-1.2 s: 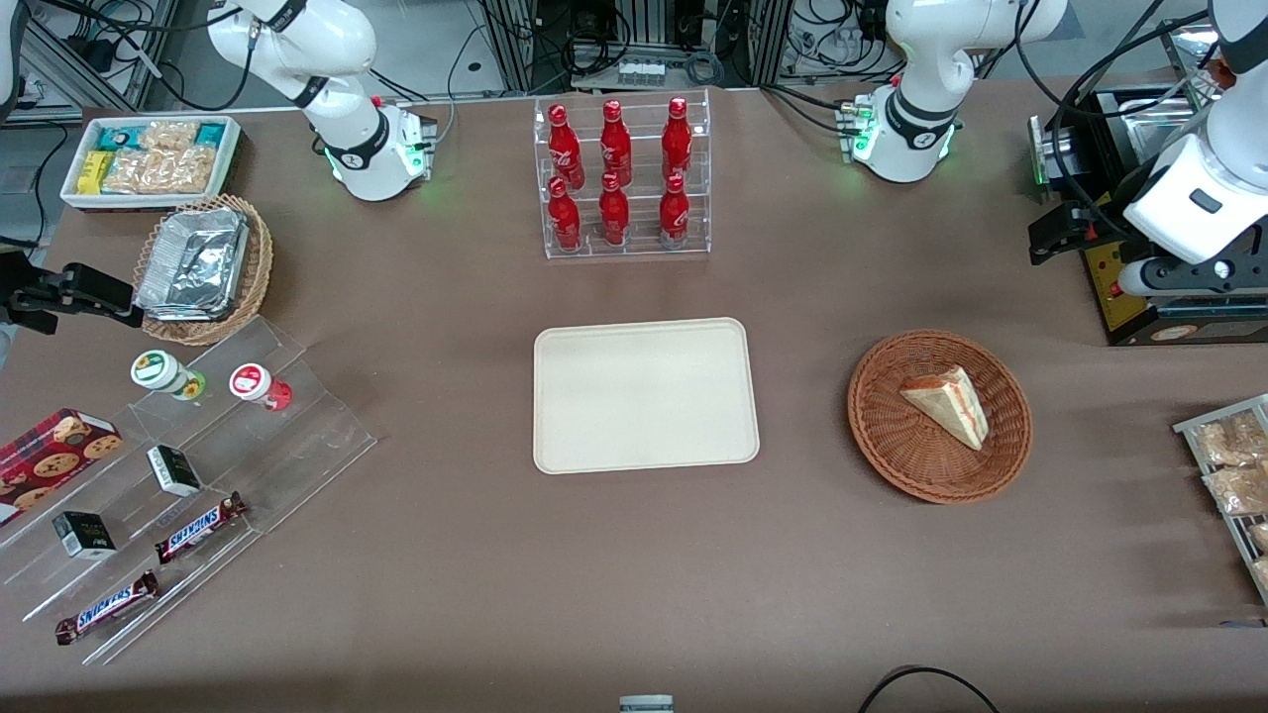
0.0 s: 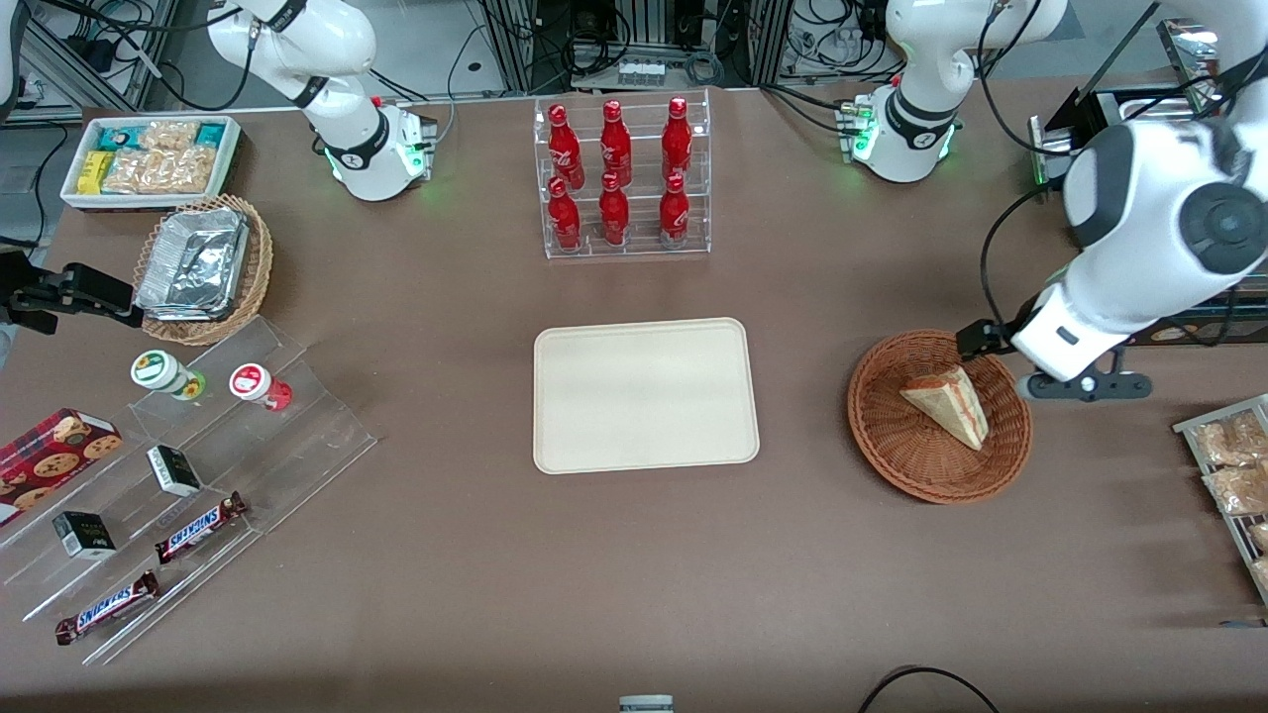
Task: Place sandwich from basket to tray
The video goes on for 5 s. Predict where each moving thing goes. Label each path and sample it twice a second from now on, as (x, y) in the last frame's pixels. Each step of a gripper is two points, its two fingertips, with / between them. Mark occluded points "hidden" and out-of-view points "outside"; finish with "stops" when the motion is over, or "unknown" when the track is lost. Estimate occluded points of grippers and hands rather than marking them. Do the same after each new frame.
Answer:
triangular sandwich: (949, 404) (949, 404) (949, 404) (949, 404) (949, 404) (951, 402) (949, 394) (907, 389) (790, 392) (717, 392) (667, 394)
right gripper: (1032, 394)/(1082, 394) (1010, 406)/(1056, 403) (1018, 411)/(1056, 398) (1019, 408)/(1045, 386) (1002, 408)/(1026, 384) (978, 412)/(997, 390) (971, 404)/(982, 389) (924, 399)/(939, 387) (785, 405)/(808, 401) (707, 408)/(732, 405) (656, 412)/(682, 410)

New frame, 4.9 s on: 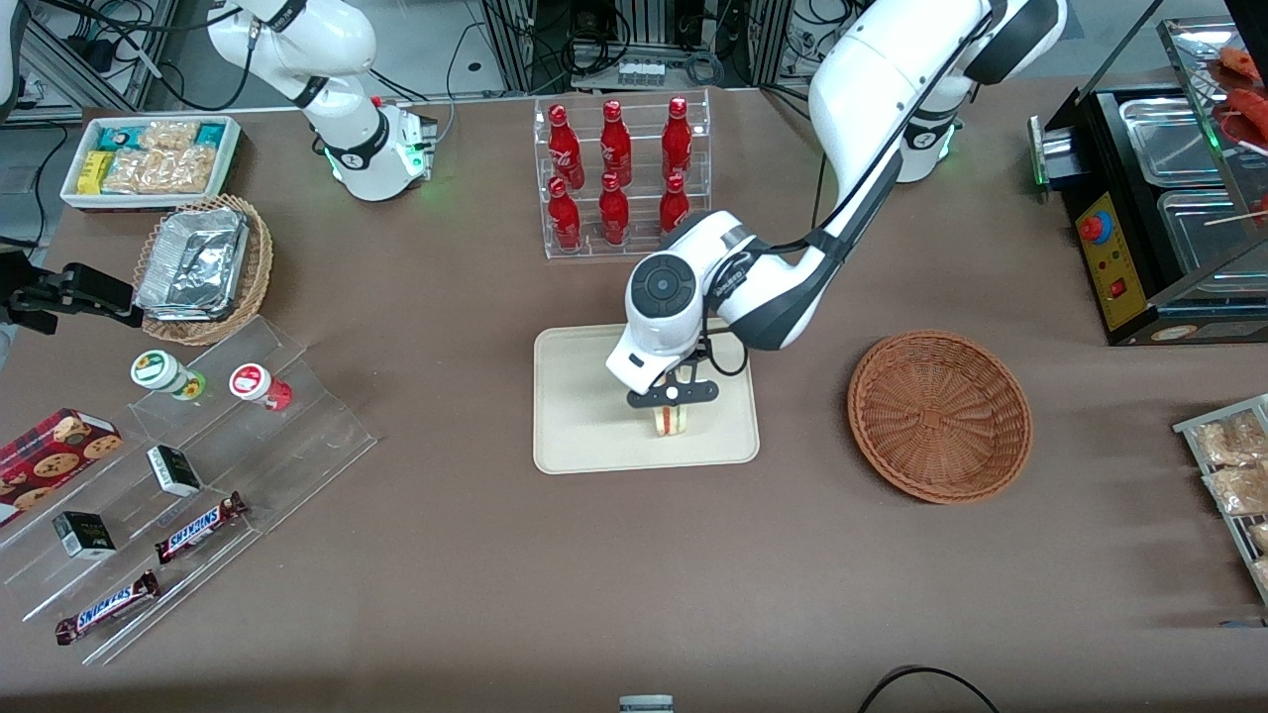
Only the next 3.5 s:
right gripper: (656, 410)/(682, 408) (656, 418)/(682, 416) (650, 420)/(685, 416) (647, 414)/(689, 410) (667, 401)/(713, 398) (744, 397)/(792, 395) (845, 391)/(895, 391) (946, 385)/(997, 386)

